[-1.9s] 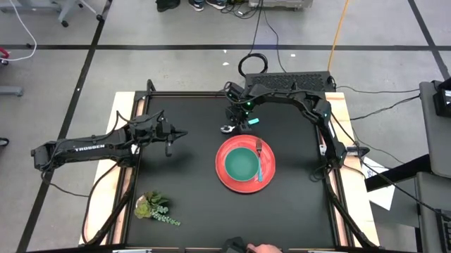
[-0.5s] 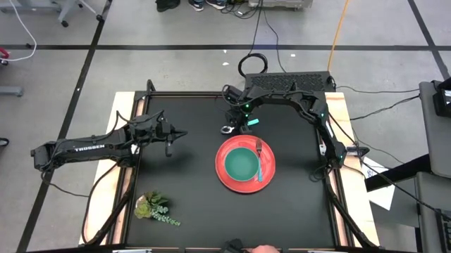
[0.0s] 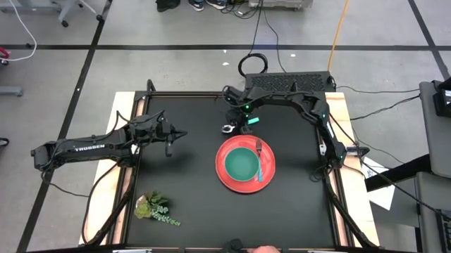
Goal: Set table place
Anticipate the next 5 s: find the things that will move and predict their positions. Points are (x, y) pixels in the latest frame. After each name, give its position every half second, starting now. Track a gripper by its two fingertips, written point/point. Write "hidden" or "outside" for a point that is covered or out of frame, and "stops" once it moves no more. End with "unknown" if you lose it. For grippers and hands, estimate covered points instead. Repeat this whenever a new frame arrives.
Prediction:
spoon with teal handle: (240, 124) (240, 122) (242, 120) (243, 123) (243, 125) (243, 127) (244, 133) (246, 135) stops
right gripper: (236, 126)/(237, 129) (236, 124)/(237, 127) (237, 122)/(239, 125) (239, 124)/(240, 127) (239, 125)/(241, 128) (239, 128)/(240, 131) (239, 134)/(241, 136) (241, 136)/(243, 139) (242, 136)/(245, 138) stops

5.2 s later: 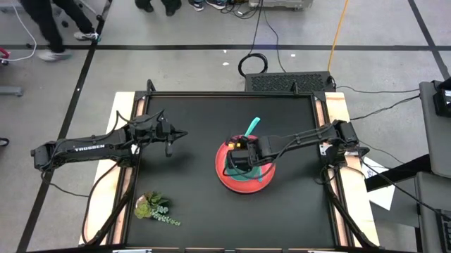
spoon with teal handle: (247, 136) (246, 139) (245, 144) (245, 148) (242, 150) stops
right gripper: (244, 139)/(247, 141) (243, 141)/(246, 143) (242, 147)/(245, 148) (242, 151)/(245, 152) (240, 153)/(242, 153) stops

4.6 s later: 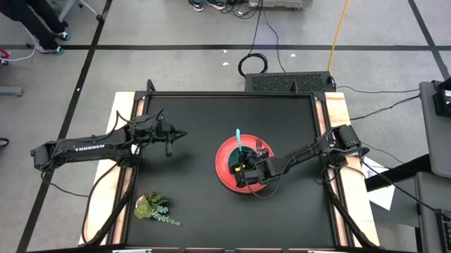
right gripper: (240, 153)/(243, 153) (238, 153)/(245, 152) (237, 154)/(247, 151) (236, 154)/(248, 150) (238, 152)/(246, 145) (240, 150)/(245, 141) (250, 140)/(254, 133) (261, 129)/(264, 126) (269, 125)/(271, 124) (275, 132)/(276, 130) (277, 138)/(277, 136)

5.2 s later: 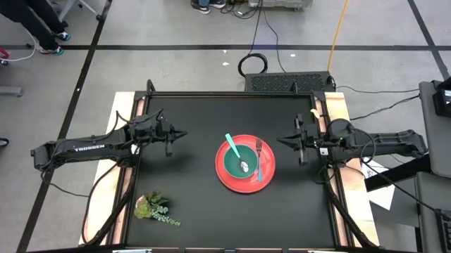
left gripper: (187, 131)/(187, 134) (185, 126)/(185, 129) (182, 121)/(182, 123) (177, 120)/(177, 122) (172, 130)/(172, 132) (176, 132)/(176, 134) (176, 133)/(176, 134) (178, 139)/(178, 141) (179, 143)/(179, 145) stops
right gripper: (276, 140)/(276, 138) (281, 140)/(281, 138) (285, 140)/(285, 138) (289, 142)/(289, 141) (290, 153)/(290, 152) (291, 154)/(291, 152) (290, 146)/(290, 145) (288, 145)/(288, 144) stops

